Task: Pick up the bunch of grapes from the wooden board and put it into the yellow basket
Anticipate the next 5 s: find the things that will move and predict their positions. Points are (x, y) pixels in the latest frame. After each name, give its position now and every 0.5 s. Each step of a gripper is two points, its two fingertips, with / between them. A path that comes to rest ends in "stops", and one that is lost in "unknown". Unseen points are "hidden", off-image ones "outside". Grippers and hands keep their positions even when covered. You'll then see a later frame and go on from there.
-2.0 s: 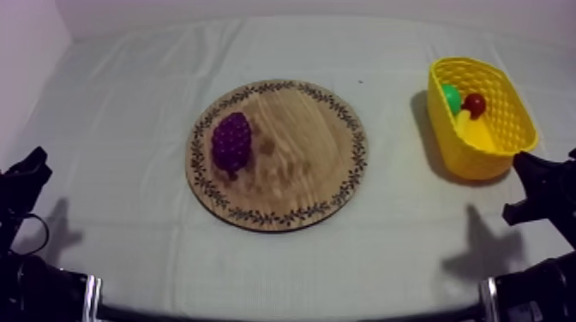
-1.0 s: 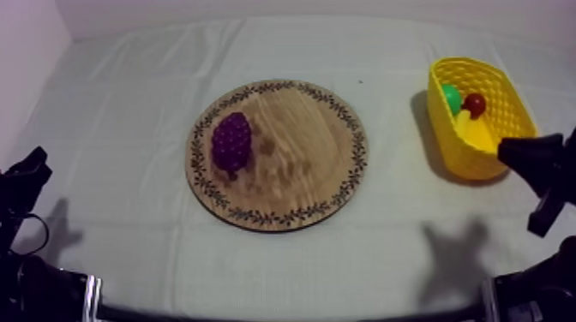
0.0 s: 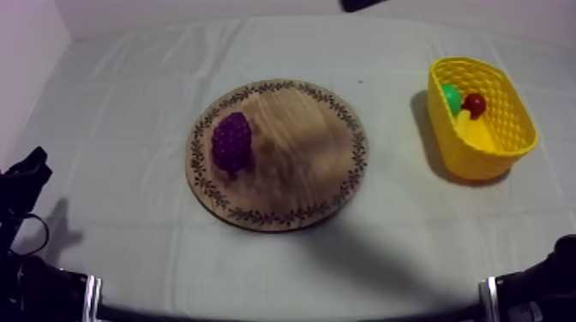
purple grape bunch: (231, 144) (231, 144) (231, 144) (231, 144) (231, 144) (231, 144) (231, 144) (231, 144) (232, 144) (232, 125) (235, 76)
robot's right gripper: outside (267, 27)/(270, 27) (237, 25)/(295, 10) (220, 67)/(286, 47) (216, 114)/(275, 92) (218, 133)/(274, 110) (211, 141)/(266, 120) (209, 143)/(259, 124) (219, 141)/(256, 127) (222, 137)/(261, 122) (212, 64)/(259, 51)

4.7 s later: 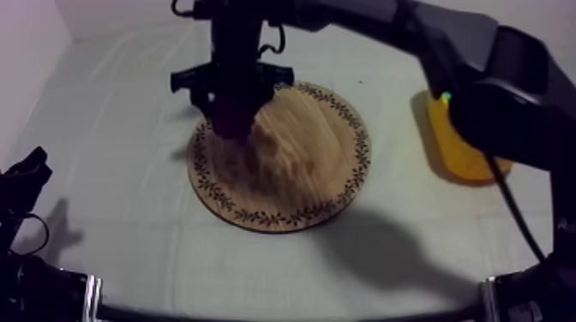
purple grape bunch: (231, 112) (238, 51) (324, 37) (435, 55) (494, 74) (493, 97) (484, 128) stops
robot's right gripper: (216, 111)/(258, 97) (217, 44)/(267, 32) (288, 29)/(335, 20) (414, 51)/(452, 44) (480, 70)/(515, 67) (472, 91)/(506, 87) (455, 100)/(502, 92) (481, 56)/(516, 55) (512, 75)/(524, 74) (532, 114)/(533, 114) (518, 166)/(518, 166)

